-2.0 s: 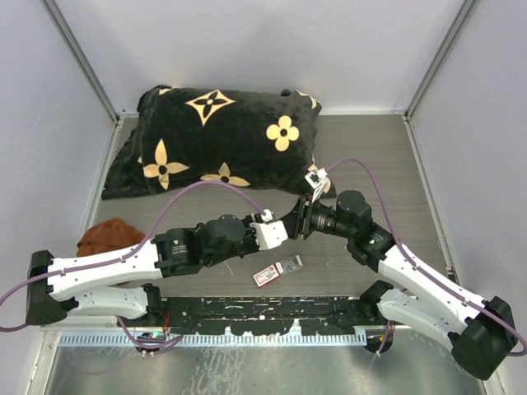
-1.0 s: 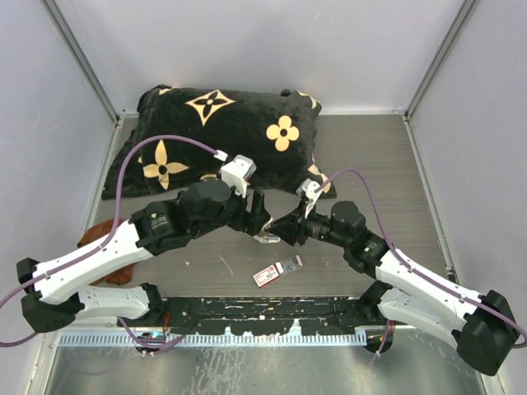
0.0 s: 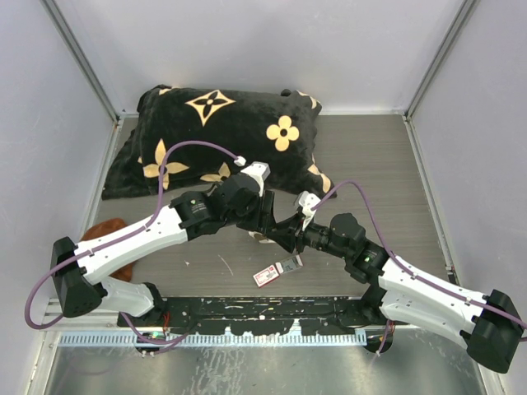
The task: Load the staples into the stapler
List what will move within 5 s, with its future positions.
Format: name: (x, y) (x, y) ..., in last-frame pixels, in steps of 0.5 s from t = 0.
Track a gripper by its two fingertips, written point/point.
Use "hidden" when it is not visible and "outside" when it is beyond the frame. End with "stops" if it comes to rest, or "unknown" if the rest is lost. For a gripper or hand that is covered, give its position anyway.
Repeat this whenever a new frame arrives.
beige mini stapler: (267, 234) (266, 234) (266, 234) (264, 233) (253, 224) (262, 247) (262, 261) stops
robot's left gripper: (258, 218)/(274, 222) (262, 220)/(270, 222) (260, 221)/(267, 223) (255, 218)/(260, 220) (237, 204)/(241, 205) (223, 208)/(224, 208) (220, 214)/(233, 212) (232, 249)/(247, 255) (241, 256)/(258, 265) (251, 260)/(260, 265) (250, 262)/(253, 264)
robot's right gripper: (268, 233)/(273, 226) (267, 233)/(272, 225) (266, 232)/(270, 225) (266, 234)/(270, 227) (262, 227)/(267, 221) (263, 234)/(272, 225) (266, 231)/(277, 224) (274, 248)/(284, 243) (281, 242)/(292, 239) (286, 244)/(297, 242) (287, 244)/(298, 240)

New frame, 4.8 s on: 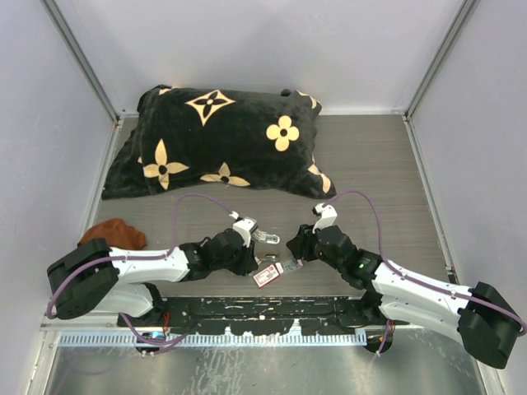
beige mini stapler: (263, 261) (258, 265) (253, 270) (251, 274) (251, 275) (258, 259) (260, 252) stops
robot's left gripper: (253, 263)/(256, 265) (248, 255)/(251, 257) (246, 271)/(248, 272) (245, 277)/(247, 278) (242, 284)/(244, 285) (237, 257)/(252, 266) (218, 220)/(241, 228) (211, 224)/(236, 230) (211, 223)/(235, 229) (207, 223)/(233, 229) (190, 211)/(217, 215)
robot's right gripper: (288, 243)/(299, 241) (277, 246)/(288, 239) (271, 260)/(279, 254) (271, 264)/(273, 261) (268, 269)/(268, 269) (275, 254)/(275, 254) (281, 253)/(281, 253) (276, 251)/(276, 251) (274, 250)/(280, 252) (280, 243)/(290, 245) (286, 237)/(305, 234)

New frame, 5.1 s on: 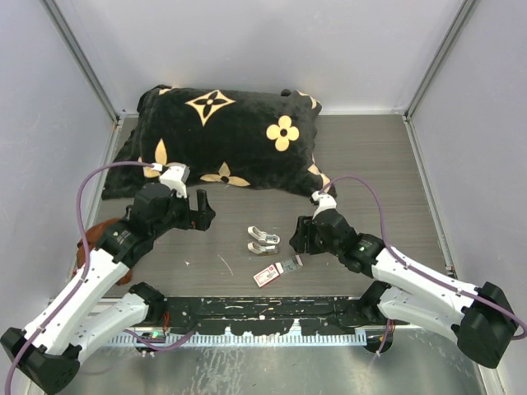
robot's left gripper: (185, 207)/(214, 211) (175, 201)/(206, 207) (174, 201)/(205, 207) (174, 201)/(205, 207) (174, 201)/(205, 207) (174, 201)/(205, 207) (175, 201)/(205, 207) (175, 201)/(206, 208) stops
robot's right gripper: (291, 242)/(305, 240) (293, 263)/(303, 260) (288, 263)/(295, 261) (289, 264)/(295, 263) (291, 263)/(298, 262) (291, 264)/(294, 264) (289, 265)/(294, 264) (290, 264)/(293, 263) (290, 262)/(292, 261) (290, 262)/(291, 262) (288, 254)/(289, 254)

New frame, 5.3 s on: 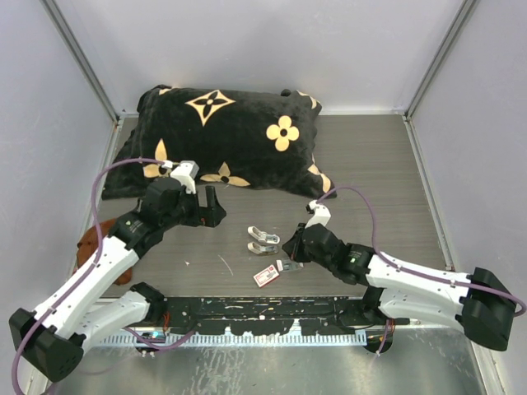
robot's left gripper: (198, 209)/(225, 211) (217, 219)/(240, 221) (231, 223)/(253, 225) (231, 222)/(253, 224) (231, 222)/(253, 224) (230, 221)/(252, 223) (230, 217)/(252, 220) stops
robot's right gripper: (284, 246)/(284, 246) (288, 253)/(294, 253) (286, 261)/(293, 261) (286, 268)/(292, 268) (284, 268)/(289, 268) (287, 268)/(287, 268) (287, 263)/(287, 263) (289, 268)/(295, 267) (286, 263)/(294, 262) stops

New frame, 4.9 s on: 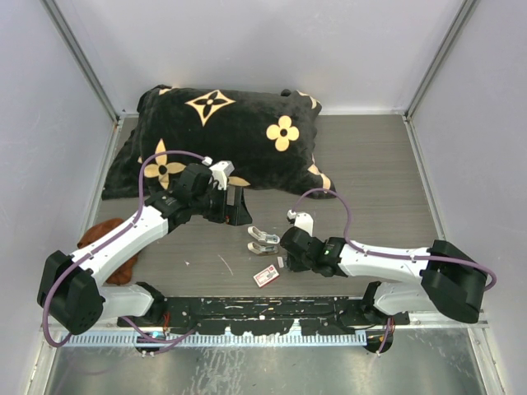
robot's left gripper: (229, 215)/(251, 219) (229, 215)/(251, 219) (217, 206)/(241, 210) (215, 217)/(237, 218) (234, 243)/(255, 247) (235, 246)/(253, 247) (245, 254)/(258, 256) (246, 255)/(258, 256) (263, 263)/(275, 265) (270, 260)/(282, 261) (269, 259)/(280, 259)
robot's right gripper: (288, 262)/(291, 262) (288, 262)/(288, 262) (281, 253)/(281, 253) (293, 260)/(297, 259) (296, 260)/(302, 259) (298, 258)/(305, 257) (297, 257)/(304, 256) (295, 254)/(298, 254) (295, 254)/(300, 253) (297, 255)/(306, 253) (302, 253)/(302, 253)

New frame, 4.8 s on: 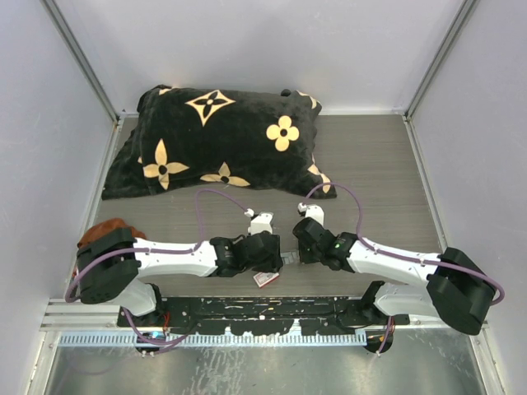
robot's right gripper: (301, 253)/(302, 253) (301, 253)/(301, 253) (303, 254)/(304, 254) (303, 254)/(303, 254) (303, 246)/(315, 248) (289, 255)/(296, 254) (293, 259)/(302, 257) (291, 259)/(301, 257) (294, 256)/(301, 255) stops

